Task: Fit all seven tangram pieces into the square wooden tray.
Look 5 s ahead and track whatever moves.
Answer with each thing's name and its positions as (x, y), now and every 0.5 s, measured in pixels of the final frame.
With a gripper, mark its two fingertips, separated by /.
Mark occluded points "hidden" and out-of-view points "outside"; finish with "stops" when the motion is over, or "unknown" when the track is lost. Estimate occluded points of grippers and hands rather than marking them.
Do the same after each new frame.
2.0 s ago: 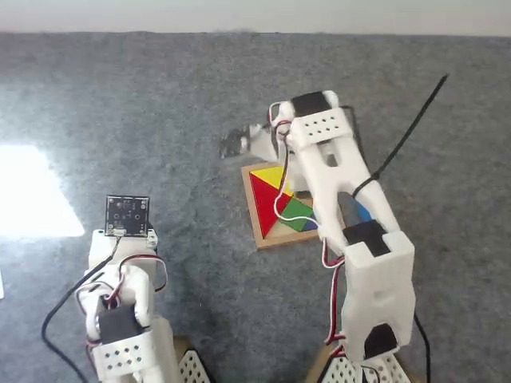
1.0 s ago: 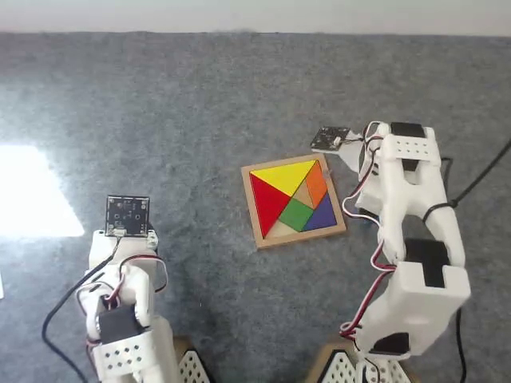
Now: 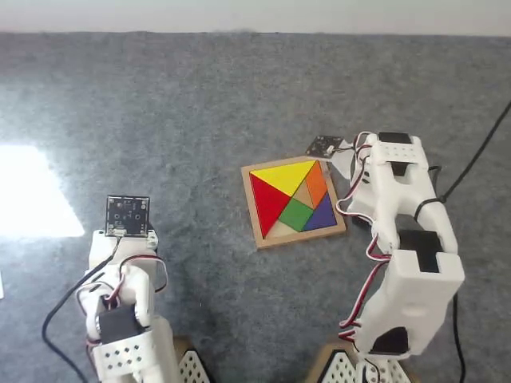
small blue triangle piece: hidden (366, 210) (319, 203) (282, 202) (268, 202) (271, 201) (273, 199) (273, 199) (273, 199) (273, 199) hidden
right gripper: (361, 223)/(374, 203) (362, 214)/(373, 201) (313, 202)/(326, 199) (275, 197)/(289, 202) (261, 197)/(275, 204) (263, 195)/(279, 204) (271, 162)/(290, 170) (283, 173)/(301, 175) (275, 190)/(291, 187) (267, 206)/(280, 199) (270, 210)/(282, 204)

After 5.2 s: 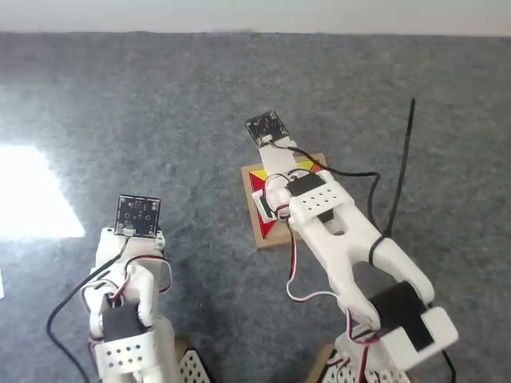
small blue triangle piece: hidden hidden hidden (282, 202) (282, 204) (280, 209) (279, 212) hidden (269, 214) (272, 218) (277, 224)
right gripper: (271, 211)/(283, 206) (276, 209)/(286, 204) (276, 207)/(287, 203) (294, 200)/(304, 198) (295, 206)/(305, 204) (288, 215)/(298, 212) (274, 221)/(283, 217) (266, 212)/(276, 208) (271, 203)/(280, 199) (272, 210)/(281, 207) (279, 212)/(289, 209)

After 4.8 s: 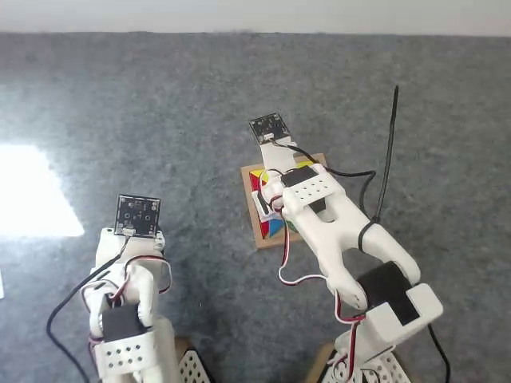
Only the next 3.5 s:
left gripper: (145, 240)/(156, 241) (145, 240)/(156, 241) (145, 240)/(156, 241) (145, 240)/(156, 241) (146, 241)/(156, 242) (147, 246)/(157, 247) (148, 250)/(158, 252) (148, 254)/(159, 255)
right gripper: (272, 215)/(282, 211) (287, 208)/(297, 206) (289, 219)/(299, 216) (292, 221)/(301, 218) (299, 224)/(309, 221) (325, 230)/(335, 228) (352, 237)/(362, 236) (373, 242)/(383, 242)

